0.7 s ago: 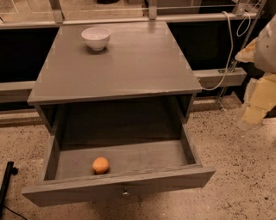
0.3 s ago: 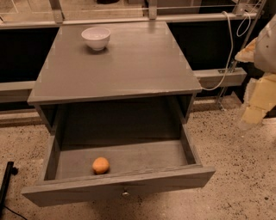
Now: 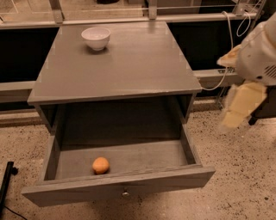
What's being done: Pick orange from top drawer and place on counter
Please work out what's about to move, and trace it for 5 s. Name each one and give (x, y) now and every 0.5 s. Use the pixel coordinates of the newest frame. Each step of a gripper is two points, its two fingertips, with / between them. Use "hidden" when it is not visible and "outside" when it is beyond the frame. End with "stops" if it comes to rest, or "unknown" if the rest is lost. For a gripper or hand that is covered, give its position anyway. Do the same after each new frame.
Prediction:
robot gripper: (223, 131)/(217, 63) (170, 152)/(160, 81) (142, 158)/(132, 93) (128, 157)/(117, 102) (114, 159)/(107, 124) (105, 164)/(99, 133) (100, 168)/(94, 141) (97, 171)/(92, 148) (97, 173)/(92, 154) (98, 176)/(91, 159) (95, 171)/(90, 154)

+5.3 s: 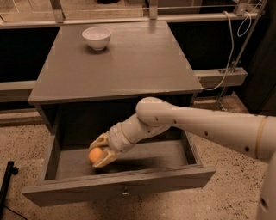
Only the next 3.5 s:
orange: (97, 156) (112, 116) (118, 88) (121, 71) stops
robot gripper: (94, 166)/(89, 150) (108, 128)/(104, 107) (113, 99)/(112, 79) (114, 79)/(117, 64) (114, 78)/(120, 66) (114, 76)/(121, 65) (114, 79)/(125, 61) (114, 83)/(130, 58)

